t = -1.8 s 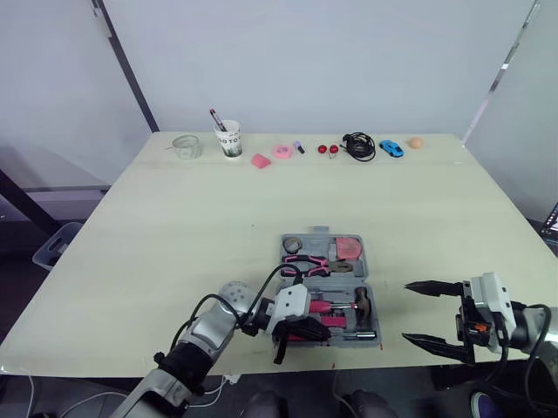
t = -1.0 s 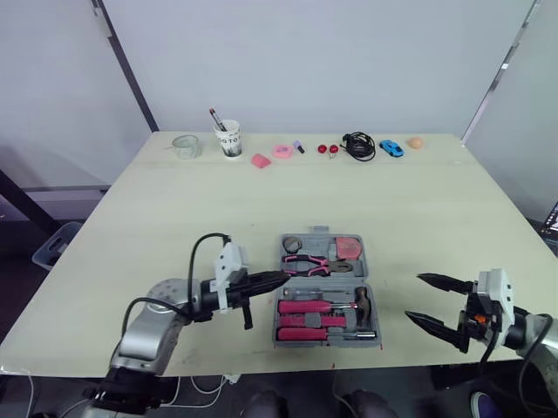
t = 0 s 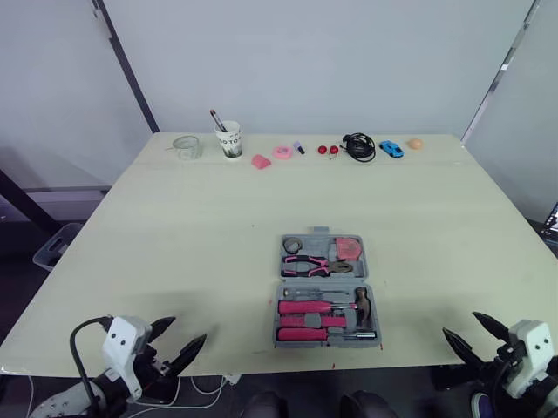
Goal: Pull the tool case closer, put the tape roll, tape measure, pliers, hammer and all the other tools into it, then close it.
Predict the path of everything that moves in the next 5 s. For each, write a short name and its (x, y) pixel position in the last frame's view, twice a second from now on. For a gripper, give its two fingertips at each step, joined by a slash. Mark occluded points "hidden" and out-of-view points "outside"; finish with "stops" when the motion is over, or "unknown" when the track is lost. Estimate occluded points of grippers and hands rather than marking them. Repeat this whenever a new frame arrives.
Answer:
grey tool case: (325, 291) (325, 291) (325, 291) (325, 291) (325, 291) (325, 291) (325, 291) (325, 294) (325, 301) (325, 304) (324, 306)
left gripper: (176, 317)/(207, 334) (211, 305)/(229, 317) (246, 294)/(252, 299) (264, 287)/(265, 289) (272, 284)/(272, 286) (280, 281)/(280, 283) (284, 280)/(284, 282) (284, 283)/(284, 285) (284, 292)/(284, 293) stops
right gripper: (472, 312)/(442, 328) (438, 299)/(420, 310) (403, 286)/(398, 291) (379, 281)/(379, 283) (365, 280)/(365, 282) (363, 280)/(363, 282) (360, 280)/(360, 282) (361, 284)/(361, 286) (362, 289)/(362, 291) stops

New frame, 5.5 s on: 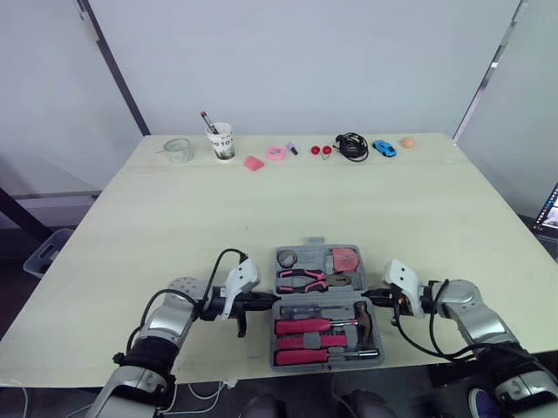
left gripper: (282, 297)/(282, 299) (256, 300)/(256, 301) (224, 307)/(224, 310) (191, 315)/(192, 319) (190, 305)/(200, 318) (197, 290)/(218, 316) (262, 291)/(270, 334) (304, 313)/(306, 339) (307, 331)/(307, 338) (305, 336)/(305, 340) (305, 337)/(305, 341)
right gripper: (361, 293)/(361, 295) (381, 296)/(381, 299) (417, 298)/(407, 310) (453, 299)/(433, 321) (459, 291)/(436, 312) (456, 280)/(434, 298) (406, 260)/(389, 273) (374, 254)/(360, 266) (354, 256)/(344, 263) (349, 257)/(340, 260) (346, 256)/(336, 259)

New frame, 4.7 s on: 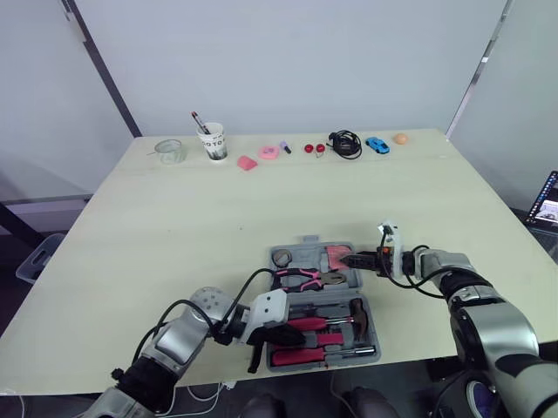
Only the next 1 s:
right gripper: (348, 257)/(339, 259) (345, 256)/(334, 259) (350, 241)/(339, 247)

